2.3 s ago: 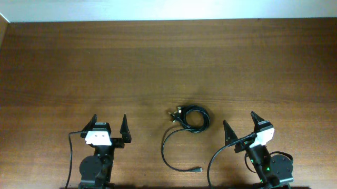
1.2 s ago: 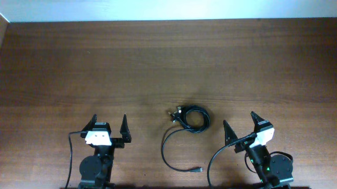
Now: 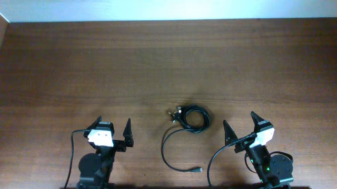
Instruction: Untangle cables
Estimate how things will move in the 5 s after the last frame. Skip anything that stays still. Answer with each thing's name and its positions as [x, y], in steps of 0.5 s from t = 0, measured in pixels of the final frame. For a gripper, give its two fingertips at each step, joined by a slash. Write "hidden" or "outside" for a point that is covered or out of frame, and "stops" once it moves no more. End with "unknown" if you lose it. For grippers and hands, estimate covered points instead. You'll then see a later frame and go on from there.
black cable bundle: [190, 126] [190, 126] [190, 126] [190, 126] [190, 126] [191, 126] [191, 126] [192, 116] [194, 117] [206, 121] [202, 113]
robot's left gripper: [102, 116]/[129, 119] [114, 110]/[139, 114] [127, 108]/[149, 116] [127, 105]/[150, 113] [143, 90]/[165, 106] [187, 93]/[200, 114] [192, 109]/[193, 109] [184, 83]/[185, 83] [188, 101]/[188, 102] [203, 111]/[204, 112] [181, 93]/[181, 93]
robot's right gripper: [225, 120]/[250, 112] [226, 120]/[251, 112] [226, 120]/[251, 112] [226, 120]/[251, 112] [226, 120]/[251, 112] [226, 120]/[251, 112] [226, 120]/[251, 112] [226, 120]/[251, 112] [234, 122]/[256, 115] [218, 129]/[237, 124] [205, 114]/[216, 111]

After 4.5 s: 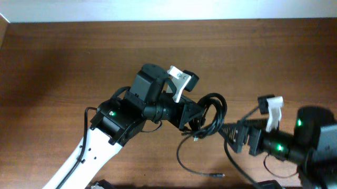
black cable bundle: [206, 121] [202, 113] [198, 107] [197, 107] [199, 107] [200, 107] [204, 108] [219, 110] [217, 108] [214, 105] [214, 102]
robot's left gripper: [203, 111]/[204, 112] [181, 93]/[181, 93] [191, 96]/[192, 96] [193, 101]/[194, 101] [195, 95]/[195, 95] [198, 93]/[198, 93] [199, 92]/[199, 93] [214, 97]/[214, 98] [208, 103]/[208, 104] [180, 95]/[181, 95] [201, 99]/[202, 99]
robot's right gripper: [218, 129]/[237, 124] [205, 114]/[216, 111] [208, 114]/[220, 112] [211, 111]/[222, 103] [211, 107]/[222, 97] [211, 104]/[223, 96] [219, 99]/[233, 98] [221, 99]/[238, 99] [281, 85]/[307, 94] [225, 114]/[246, 110] [216, 113]/[216, 113]

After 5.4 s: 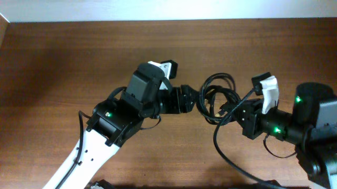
black cable bundle: [217, 99] [226, 80] [220, 85] [214, 90] [208, 92] [200, 82] [218, 92] [211, 88] [209, 89] [202, 88] [196, 87]
robot's left gripper: [182, 96]/[198, 95] [201, 110]/[219, 101] [212, 103]/[217, 99] [206, 99]/[207, 99] [195, 97]/[197, 96] [192, 88]/[193, 87] [207, 94]/[209, 94] [190, 103]/[191, 101] [196, 92]/[197, 92] [203, 97]/[204, 97] [186, 91]/[187, 90]
robot's right gripper: [227, 105]/[227, 105] [235, 85]/[235, 85] [226, 92]/[226, 91] [227, 94]/[236, 91] [233, 94]/[233, 94] [236, 97]/[255, 97] [225, 101]/[226, 101] [232, 95]/[232, 95] [230, 100]/[236, 98] [227, 101]/[227, 101] [243, 107]/[244, 107]

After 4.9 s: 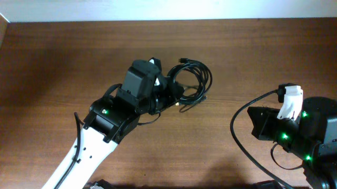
black cable bundle: [190, 83] [213, 97] [222, 109] [220, 121] [218, 132] [217, 138] [216, 145] [209, 149] [214, 150] [215, 144] [214, 141]
robot's left gripper: [181, 91]/[182, 90] [206, 102]/[207, 103] [190, 89]/[191, 89] [195, 121]/[195, 122] [210, 129]/[211, 131] [213, 129]/[213, 131] [187, 104]/[207, 131] [196, 127]/[207, 156] [207, 139]/[207, 141] [199, 136]/[205, 148] [196, 136]/[202, 146]
robot's right gripper: [249, 110]/[249, 110] [229, 101]/[232, 100] [232, 108]/[234, 107] [231, 138]/[249, 122] [230, 150]/[244, 132] [237, 140]/[237, 139] [236, 146]/[236, 145] [227, 146]/[227, 146] [226, 145]/[226, 145] [226, 138]/[226, 138] [224, 140]/[224, 140]

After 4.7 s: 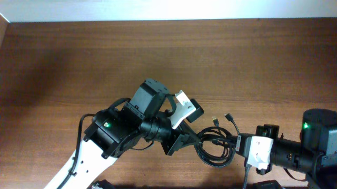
black cable bundle: [215, 144] [213, 139] [202, 123] [199, 110] [209, 110] [187, 109] [168, 105] [165, 102] [182, 97] [149, 100] [179, 114]
robot's left gripper: [199, 140]/[199, 141] [199, 140]/[199, 140] [164, 120]/[164, 120] [182, 119]/[182, 119] [204, 120]/[204, 120] [158, 106]/[158, 106] [131, 96]/[131, 96] [145, 92]/[145, 92] [142, 85]/[142, 85] [127, 76]/[127, 76] [157, 98]/[157, 98]
robot's right gripper: [227, 138]/[227, 137] [224, 140]/[224, 140] [224, 140]/[224, 140] [222, 155]/[231, 119] [218, 117]/[241, 105] [228, 111]/[255, 103] [230, 112]/[257, 105] [186, 104]/[202, 96] [206, 101]/[230, 105] [233, 99]/[256, 106] [227, 108]/[246, 100]

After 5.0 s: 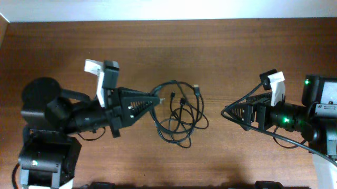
black cable bundle: [179, 114] [184, 125] [188, 133] [186, 128] [176, 114] [195, 134] [204, 141] [203, 141] [202, 141] [202, 141] [192, 128]
robot's left gripper: [157, 98]/[157, 98] [152, 104]/[176, 104] [195, 144]/[208, 168] [206, 159]/[206, 159] [203, 118]/[203, 118] [221, 102]/[228, 111] [155, 104]/[185, 114] [141, 102]/[169, 101] stops
robot's right gripper: [227, 108]/[246, 100] [228, 113]/[249, 106] [240, 97]/[264, 106] [240, 96]/[264, 105] [249, 97]/[270, 104] [239, 103]/[255, 99] [241, 117]/[260, 117] [231, 136]/[248, 143] [217, 148]/[241, 153] [213, 155]/[236, 156] [223, 127]/[223, 127]

